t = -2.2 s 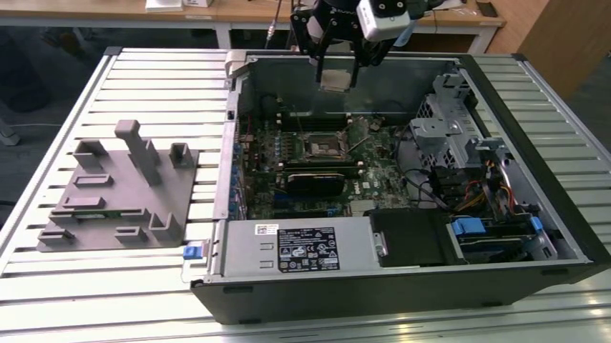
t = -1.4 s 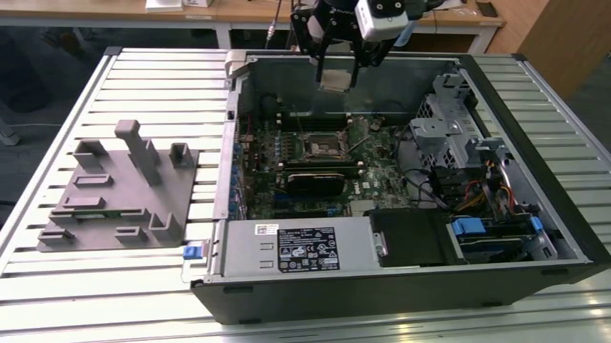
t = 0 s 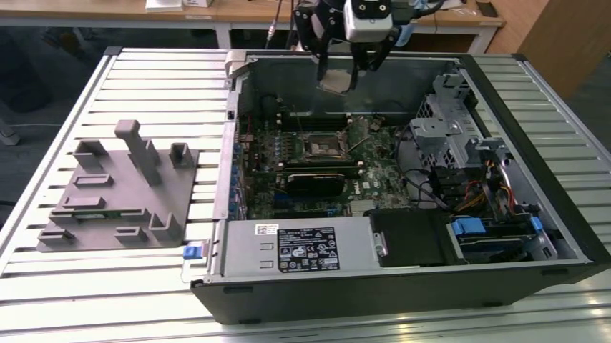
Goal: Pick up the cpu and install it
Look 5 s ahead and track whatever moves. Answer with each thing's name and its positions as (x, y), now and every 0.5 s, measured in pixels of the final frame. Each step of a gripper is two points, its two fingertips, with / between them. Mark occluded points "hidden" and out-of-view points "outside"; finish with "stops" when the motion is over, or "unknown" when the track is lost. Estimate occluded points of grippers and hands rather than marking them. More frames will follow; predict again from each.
silver CPU chip: (335, 82) (335, 84) (335, 86) (335, 88) (335, 91) (335, 93) (335, 95) (335, 96) stops
gripper: (350, 94)/(323, 86) (350, 96)/(324, 86) (350, 98)/(325, 87) (349, 103)/(327, 90) (348, 106)/(328, 92) (348, 108)/(329, 94) (347, 111)/(330, 95) (346, 113)/(331, 97) (345, 114)/(332, 97) stops

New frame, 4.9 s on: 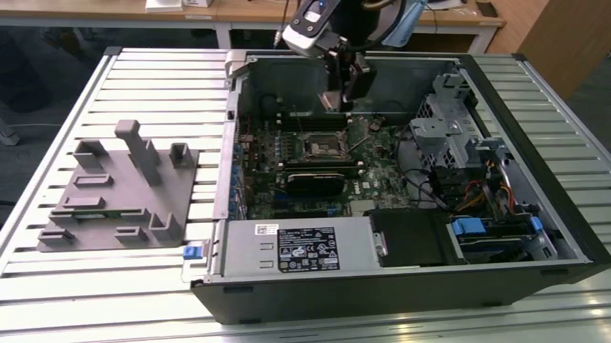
silver CPU chip: (335, 100) (335, 101) (335, 103) (334, 104) (334, 106) (333, 108) (333, 110) (332, 112) (331, 116) (331, 119) (330, 121)
gripper: (344, 117)/(334, 99) (343, 119)/(335, 101) (341, 120)/(336, 102) (340, 122)/(337, 103) (339, 120)/(336, 102) (338, 122)/(335, 104) (338, 125)/(334, 108) (337, 127)/(333, 110) (336, 131)/(333, 113) (335, 134)/(332, 117) (335, 137)/(332, 120)

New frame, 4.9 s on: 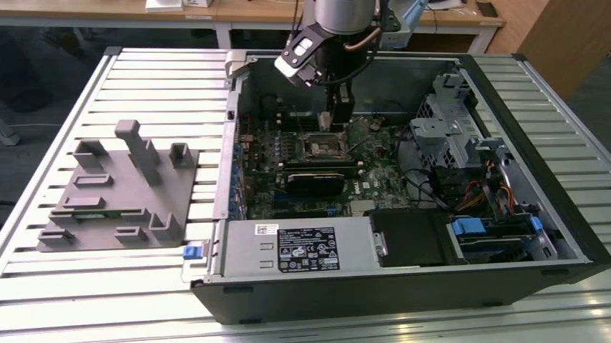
silver CPU chip: (330, 121) (330, 121) (329, 123) (328, 124) (328, 128) (327, 130) (327, 132) stops
gripper: (335, 137)/(332, 119) (335, 137)/(332, 120) (334, 139)/(330, 121) (333, 140)/(329, 123) (332, 143)/(329, 126) (331, 146)/(328, 129) (331, 147)/(328, 130) stops

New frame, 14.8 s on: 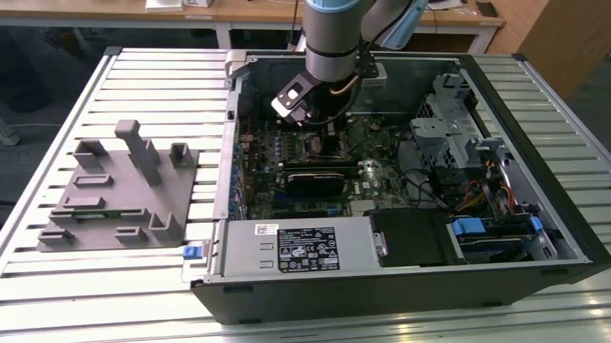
gripper: (325, 160)/(323, 143) (325, 161)/(323, 141) (326, 159)/(323, 139) (326, 154)/(324, 138) (325, 149)/(324, 141) (325, 144)/(325, 143) (325, 142)/(325, 142) stops

